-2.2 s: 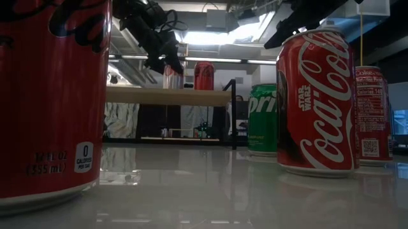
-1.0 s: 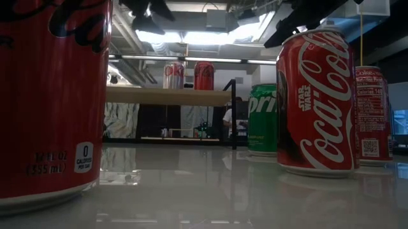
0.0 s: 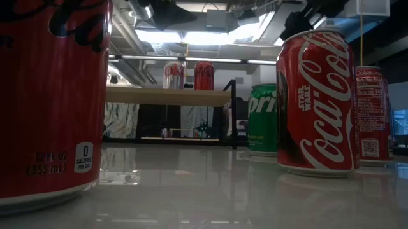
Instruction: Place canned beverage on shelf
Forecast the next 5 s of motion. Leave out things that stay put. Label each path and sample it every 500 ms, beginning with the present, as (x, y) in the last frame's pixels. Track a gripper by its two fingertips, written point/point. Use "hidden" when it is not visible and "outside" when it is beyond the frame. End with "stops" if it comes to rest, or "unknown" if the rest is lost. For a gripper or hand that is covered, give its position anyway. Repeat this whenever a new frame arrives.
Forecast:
robot's left gripper: (196, 19)/outside (202, 18)/outside (206, 25)/outside (206, 25)/outside (205, 22)/outside (204, 16)/outside stops
robot's right gripper: (310, 6)/(283, 38) (353, 9)/(316, 47) (372, 14)/(328, 51) outside/(295, 12) outside/(302, 3) outside/(298, 14) outside/(299, 39) outside/(297, 43) (339, 17)/(297, 57) (335, 94)/(296, 104) (316, 85)/(291, 95)

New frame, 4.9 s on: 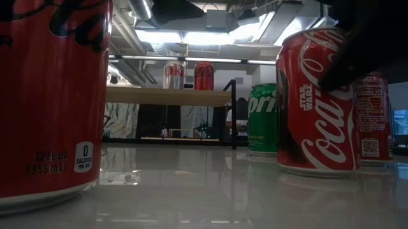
red Star Wars Coca-Cola can: (317, 102) (309, 69) (254, 6) (215, 1) (199, 0) (192, 0) (193, 0) (194, 0) (198, 0) (189, 2) (166, 19)
robot's left gripper: (203, 14)/outside (204, 11)/outside (203, 10)/outside (203, 9)/outside (207, 0)/outside outside outside outside (212, 2)/outside (199, 15)/(204, 2) (165, 27)/(170, 19)
robot's right gripper: (319, 84)/(290, 96) (306, 52)/(282, 68) outside outside outside outside outside outside outside outside outside/(281, 10)

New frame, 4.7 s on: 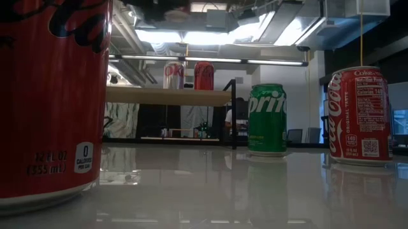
red Star Wars Coca-Cola can: (177, 4) (158, 29) (147, 55) (145, 69) (146, 72) stops
robot's left gripper: (182, 15)/(186, 4) (161, 45)/(166, 39) (146, 70)/(151, 66) (147, 85)/(153, 82) (146, 89)/(153, 85) (145, 90)/(153, 86) (145, 90)/(154, 85) (146, 88)/(155, 83) (145, 81)/(155, 74) (143, 68)/(153, 59) (142, 69)/(155, 63)
robot's right gripper: outside outside/(275, 18) (266, 8)/(266, 29) (265, 18)/(264, 36) stops

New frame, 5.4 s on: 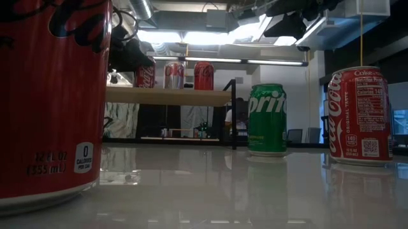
robot's left gripper: (143, 68)/(153, 64) (144, 65)/(153, 62) (145, 58)/(153, 54) (147, 68)/(153, 63) (149, 72)/(154, 67) (149, 72)/(154, 67) (149, 72)/(154, 66) (149, 72)/(155, 66) (148, 73)/(155, 65) (145, 58)/(152, 49) (147, 35)/(151, 24)

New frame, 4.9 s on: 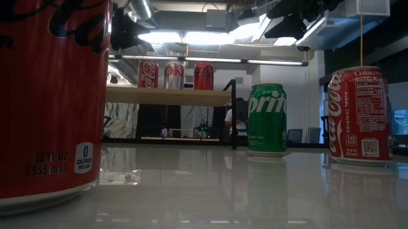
robot's left gripper: (146, 40)/(150, 30) (161, 21)/(158, 1) outside (177, 2)/outside (188, 19)/outside (187, 5)/outside outside outside outside outside (38, 40)/outside
robot's right gripper: (268, 18)/(265, 37) (267, 18)/(265, 36) (266, 17)/(264, 35) (270, 9)/(264, 30) (271, 6)/(263, 31) (271, 6)/(264, 32) (274, 11)/(267, 37) stops

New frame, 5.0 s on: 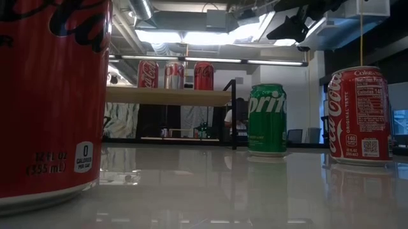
red Coke Zero can with black lettering: (43, 86) (43, 86) (47, 86) (77, 87) (138, 91) (197, 84) (222, 56) (216, 44) (212, 53) (211, 58) (209, 64)
robot's left gripper: (38, 40)/outside (61, 49)/outside (82, 54)/outside (104, 58)/(69, 12) (150, 67)/(145, 46) (198, 74)/(209, 62) (212, 39)/(225, 26) (210, 32)/(222, 22) (203, 46)/(214, 38) (198, 52)/(209, 46) (200, 55)/(211, 48)

